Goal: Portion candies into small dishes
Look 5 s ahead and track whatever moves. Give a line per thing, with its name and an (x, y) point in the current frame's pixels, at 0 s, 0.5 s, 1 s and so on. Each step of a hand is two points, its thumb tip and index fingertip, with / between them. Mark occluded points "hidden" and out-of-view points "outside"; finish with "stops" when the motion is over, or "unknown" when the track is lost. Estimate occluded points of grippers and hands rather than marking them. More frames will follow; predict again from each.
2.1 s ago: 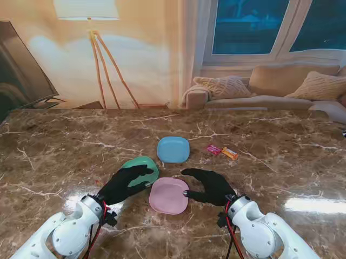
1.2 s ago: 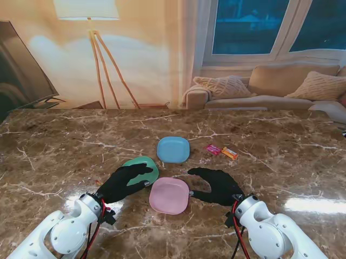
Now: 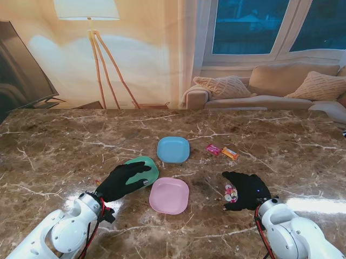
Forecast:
multicolored candy pack: (231, 193) (231, 193) (230, 191) (228, 191) (194, 181) (174, 191) (171, 199) (177, 199) stops
left hand: (148, 182)/(151, 168) (146, 181)/(150, 168) (145, 181)/(147, 167) (144, 181)/(146, 167) (143, 180)/(145, 167) (142, 180)/(145, 167) (142, 180)/(144, 167) stops
right hand: (224, 207)/(222, 174) (228, 208)/(229, 177) (233, 200)/(229, 181) (232, 196)/(227, 183) (200, 187)/(192, 174) (181, 196)/(172, 184) (176, 199)/(171, 187) (188, 187)/(183, 171) (212, 166)/(210, 148) (223, 161)/(223, 141) (227, 159)/(230, 140)

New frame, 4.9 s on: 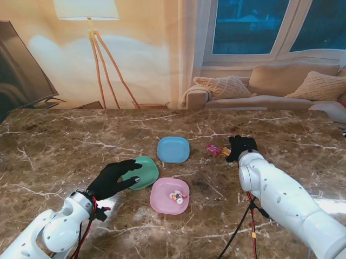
orange wrapped candy: (230, 153) (230, 153) (229, 153) (227, 154) (225, 155) (224, 154) (222, 153) (223, 155) (226, 158) (227, 161) (218, 156)
right hand: (227, 160)/(229, 140) (229, 157)/(231, 140) (229, 157)/(229, 142) (229, 158)/(227, 146) (229, 158)/(225, 150) (229, 159)/(222, 147) (227, 159)/(220, 147) (226, 159)/(221, 150) (228, 163)/(225, 154) (230, 166)/(226, 158) (222, 160)/(218, 152)

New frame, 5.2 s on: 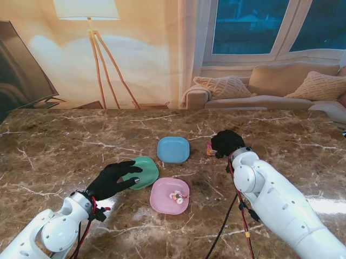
orange wrapped candy: (213, 152) (185, 143) (175, 152) (168, 154) stops
right hand: (217, 156)/(213, 148) (188, 147)/(184, 140) (176, 153)/(171, 147) (182, 150)/(176, 136) (202, 154)/(203, 138) (208, 155)/(214, 140) (206, 155)/(211, 141) (206, 155)/(207, 143) (207, 156)/(205, 145) (209, 156)/(206, 147) (209, 157)/(206, 148)

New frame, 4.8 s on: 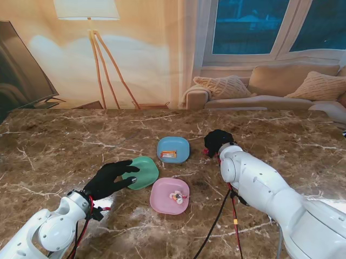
magenta wrapped candy: (208, 152) (206, 153) (195, 141) (180, 140) (175, 145) (176, 148) stops
right hand: (209, 156)/(206, 147) (208, 157)/(204, 149) (196, 145)/(192, 137) (181, 144)/(177, 136) (177, 146)/(171, 139) (176, 146)/(170, 134) (189, 148)/(185, 131) (201, 163)/(201, 143) (206, 173)/(208, 151) (206, 175)/(209, 153) (205, 176)/(208, 154)

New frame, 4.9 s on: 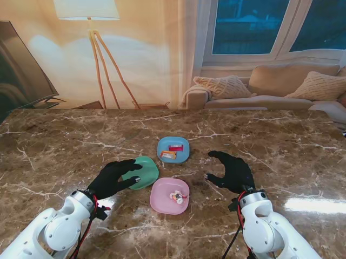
left hand: (139, 179)/(142, 166) (125, 176)/(128, 161) (102, 187)/(110, 179) (98, 205)/(107, 199) (100, 215)/(109, 205) (103, 214)/(110, 206) (104, 210)/(109, 207) (104, 207)/(108, 206) (105, 206)/(108, 205) stops

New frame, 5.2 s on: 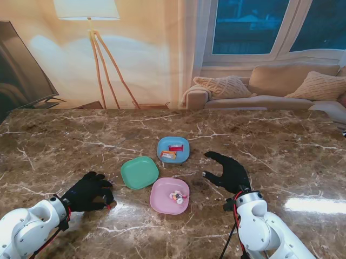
small red candy: (108, 206) (109, 205) (110, 204) (113, 200) (118, 186) (130, 173) (138, 168) stops
left hand: (106, 205)/(109, 203) (108, 204)/(110, 202) (109, 203)/(110, 200) (111, 199)/(112, 197) (116, 186)/(118, 183) (128, 170)/(129, 168) (124, 170)/(125, 167) (112, 175)/(111, 171) (108, 184)/(105, 178) (108, 186)/(107, 181) (106, 186)/(109, 182)

